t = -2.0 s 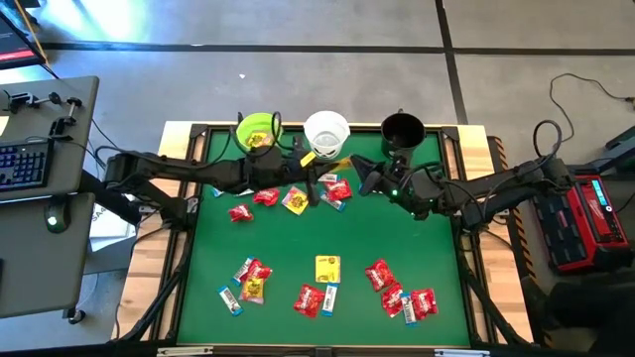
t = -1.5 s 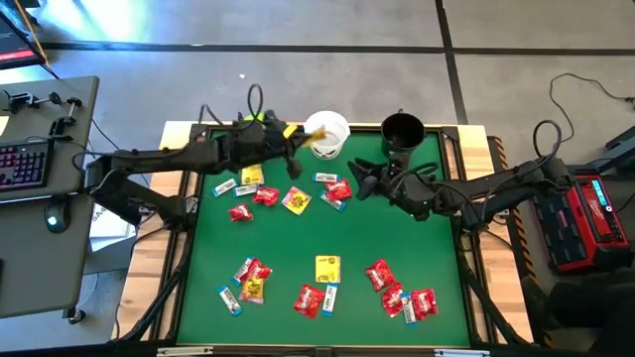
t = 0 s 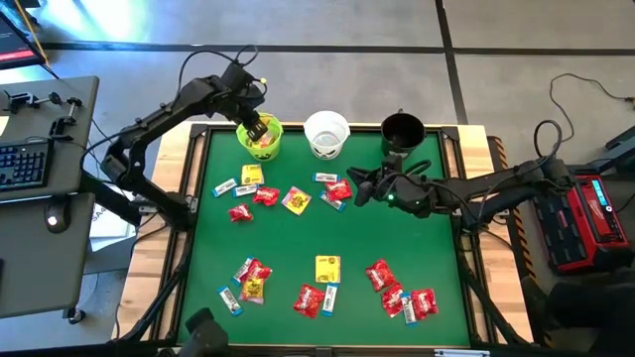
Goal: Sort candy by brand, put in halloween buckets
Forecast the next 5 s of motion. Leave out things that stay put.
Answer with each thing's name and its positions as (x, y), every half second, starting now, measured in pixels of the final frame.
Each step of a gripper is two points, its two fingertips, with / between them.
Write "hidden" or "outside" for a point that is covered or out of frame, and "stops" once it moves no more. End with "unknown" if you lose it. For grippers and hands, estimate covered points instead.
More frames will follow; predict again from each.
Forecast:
robot's left gripper: (259, 122)/(259, 122) (256, 126)/(256, 126) (263, 136)/(263, 136) (263, 135)/(264, 136) (259, 125)/(264, 131) (276, 131)/(278, 139) (281, 174)/(282, 184) (285, 187)/(289, 200) (286, 197)/(290, 210) (284, 197)/(286, 209) (289, 202)/(290, 205)

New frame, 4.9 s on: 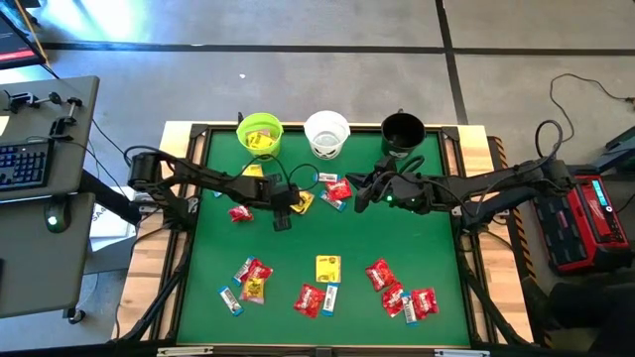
yellow and pink candy packet: (301, 201) (309, 203) (303, 167) (268, 122) (265, 131) (264, 136) stops
robot's left gripper: (289, 200)/(290, 206) (297, 203)/(298, 203) (289, 170)/(289, 170) (255, 130)/(255, 130) (252, 134)/(252, 134) (254, 136)/(254, 136) (254, 135)/(255, 138) (257, 125)/(263, 133) (267, 136)/(271, 146) (259, 190)/(261, 200) (252, 227)/(252, 227)
robot's right gripper: (346, 175)/(346, 175) (346, 175)/(346, 175) (346, 175)/(346, 174) (346, 175)/(346, 175) (346, 174)/(346, 174) (346, 174)/(346, 174) (345, 176)/(345, 176) (343, 183)/(343, 183) (333, 198)/(333, 198) (335, 208)/(335, 208) (335, 203)/(335, 203)

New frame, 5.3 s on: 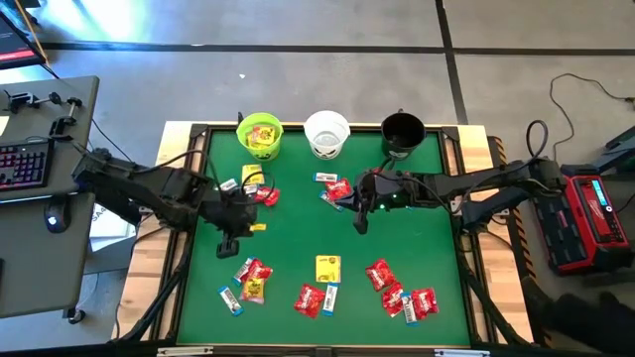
yellow and pink candy packet: (253, 290) (253, 290) (253, 290) (254, 291) (256, 293) (257, 295) (259, 297) (261, 299) (269, 259) (277, 219) (278, 159)
robot's left gripper: (252, 236)/(252, 236) (249, 251)/(249, 251) (244, 274)/(244, 276) (247, 277)/(247, 286) (249, 280)/(249, 288) (255, 284)/(256, 284) (259, 281)/(260, 289) (264, 284)/(264, 289) (263, 284)/(263, 284) (276, 230)/(276, 230) (274, 153)/(274, 153)

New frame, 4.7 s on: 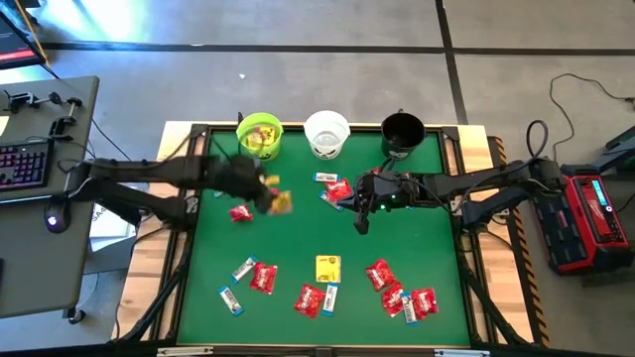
yellow and pink candy packet: (280, 202) (273, 148) (266, 134) stops
robot's left gripper: (277, 196)/(277, 196) (267, 133)/(267, 133) (262, 132)/(262, 132) (255, 126)/(258, 127) (263, 138)/(263, 138) (257, 160)/(257, 160) (250, 175)/(250, 175) (238, 180)/(244, 183) (240, 182)/(248, 186) (246, 186)/(247, 186) (253, 181)/(253, 181)

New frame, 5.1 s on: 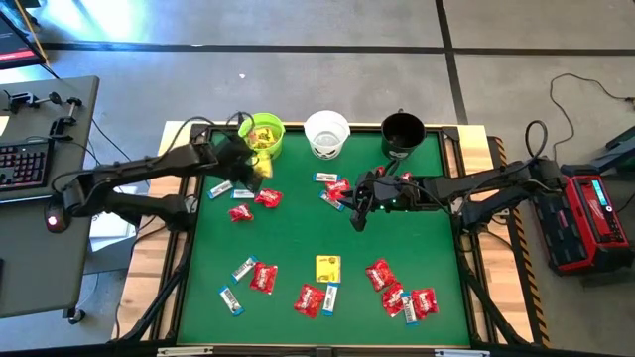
yellow candy packet: (261, 165) (263, 146) (266, 131) stops
robot's left gripper: (256, 176)/(256, 176) (259, 139)/(259, 139) (262, 141)/(262, 141) (263, 140)/(266, 142) (267, 135)/(273, 140) (267, 151)/(271, 159) (267, 168)/(269, 176) (268, 172)/(270, 181) (268, 177)/(270, 186) (268, 183)/(269, 191) (274, 196)/(275, 203)
robot's right gripper: (338, 200)/(340, 195) (338, 200)/(340, 195) (338, 199)/(341, 194) (338, 198)/(341, 193) (338, 212)/(340, 207) (335, 246)/(339, 238) (338, 263)/(340, 252) (336, 261)/(339, 251) (337, 257)/(337, 257) (335, 255)/(335, 255) (334, 272)/(334, 258)

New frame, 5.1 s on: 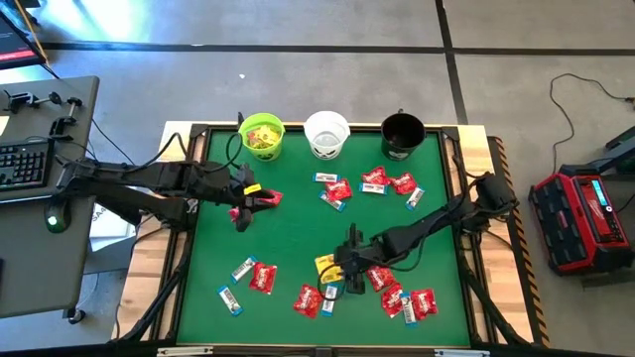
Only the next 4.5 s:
yellow candy packet: (329, 268) (328, 267) (326, 264) (323, 262) (323, 261) (321, 259) (319, 257) stops
robot's left gripper: (274, 198)/(275, 205) (275, 198)/(275, 205) (275, 199)/(275, 205) (276, 203)/(277, 207) (288, 232)/(288, 232) (302, 244)/(304, 246) (305, 249)/(310, 253) (306, 251)/(311, 254) (311, 252)/(315, 255) (311, 254)/(312, 255)
robot's right gripper: (337, 273)/(338, 259) (340, 274)/(340, 261) (337, 262)/(337, 261) (336, 272)/(336, 266) (337, 272)/(337, 271) (335, 273)/(335, 273) (332, 270)/(332, 270) (327, 264)/(327, 264) stops

